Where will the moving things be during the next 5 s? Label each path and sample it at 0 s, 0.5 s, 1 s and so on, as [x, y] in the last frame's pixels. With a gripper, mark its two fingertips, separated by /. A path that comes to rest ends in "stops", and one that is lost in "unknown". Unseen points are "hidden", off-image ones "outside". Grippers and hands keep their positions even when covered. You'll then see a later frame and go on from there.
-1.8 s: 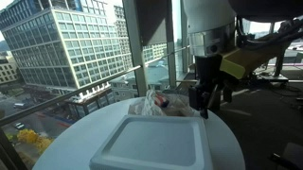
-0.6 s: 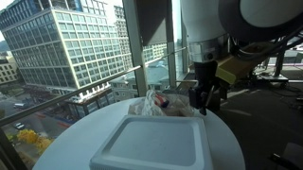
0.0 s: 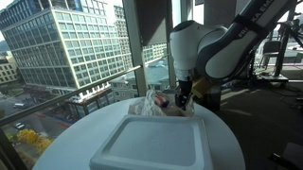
pink cloth: [172, 113] [172, 113] [172, 113] hidden [172, 113] [174, 99] [159, 85] [124, 79] [101, 108] [117, 130] [121, 134]
gripper: [196, 98]/[184, 109] [177, 101]/[167, 110] [171, 108]/[162, 117] [168, 116]/[162, 121] [168, 113]/[166, 115] [173, 92]/[171, 94] [157, 67]/[155, 70] [122, 56]/[118, 58] [104, 81]/[99, 83] [119, 117]/[114, 121] [146, 98]/[136, 110]

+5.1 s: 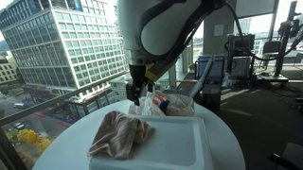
red plush radish with green leaves: hidden hidden hidden hidden hidden hidden hidden [165, 114] [164, 108] [147, 88] [121, 85]
gripper: [150, 92]/[138, 104] [166, 76]/[154, 86] [173, 79]/[161, 88] [179, 85]/[167, 95] [176, 102]/[163, 108] [170, 106]/[157, 108] [166, 113]/[154, 113] [165, 113]/[160, 114] [171, 105]/[169, 106] [154, 82]/[152, 83] [124, 72]/[120, 73]

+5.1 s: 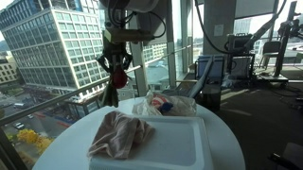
red plush radish with green leaves: [114, 87] [122, 125] stops
gripper: [119, 79]/[116, 80] [129, 119]/[126, 121] [134, 101]/[121, 106] [157, 82]/[143, 88] [175, 96]/[163, 103] [172, 105]/[160, 110] [168, 101]/[157, 106] [171, 101]/[160, 107] [169, 105]/[162, 110] [170, 105]/[166, 107] [174, 111]/[164, 116]

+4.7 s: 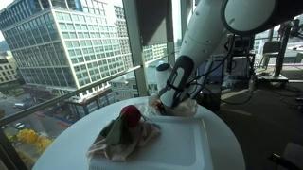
pink cloth: [123, 140] [123, 140] [123, 140] [123, 140] [123, 140] [123, 140] [123, 140] [123, 140] [120, 138] [116, 138] [114, 138]
red plush radish with green leaves: [123, 125] [123, 125] [123, 125] [123, 125] [123, 125] [123, 125] [122, 126] [122, 132] [132, 141] [140, 148] [141, 149]
blue sponge: [164, 111] [165, 111] [166, 112] [167, 111] [167, 101] [163, 94] [147, 97] [139, 102] [158, 115] [167, 130] [166, 134]
gripper: [172, 109]/[165, 113] [176, 112]/[165, 117] [176, 114]/[164, 117] [172, 113]/[166, 115] [169, 101]/[168, 102] [167, 86]/[165, 87] [145, 83]/[144, 84] [139, 98]/[137, 98] [157, 108]/[156, 109] [165, 128]/[165, 129] [167, 111]/[165, 119]

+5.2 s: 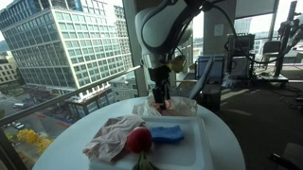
gripper: [168, 100]/[164, 109] [178, 97]/[170, 107] [177, 106]/[165, 115] [177, 106]/[164, 112] [173, 106]/[160, 109] [170, 110]/[158, 110] [165, 108]/[152, 107] [162, 112]/[150, 111] [164, 114]/[152, 112] stops

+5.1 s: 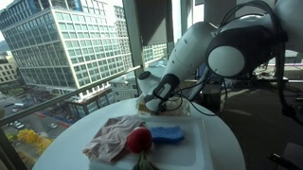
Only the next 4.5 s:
tan utensil with black cord: hidden hidden hidden hidden [157, 107] [151, 98] [136, 92] [133, 114] [134, 125] [134, 127]
gripper: [164, 112]/[152, 111] [160, 112]/[156, 112] [158, 112]/[154, 112] [157, 106]/[153, 107] [163, 103]/[158, 105] [155, 89]/[149, 90] [143, 82]/[136, 83] [144, 105]/[138, 107] [144, 117]/[139, 121] [147, 108]/[138, 116]

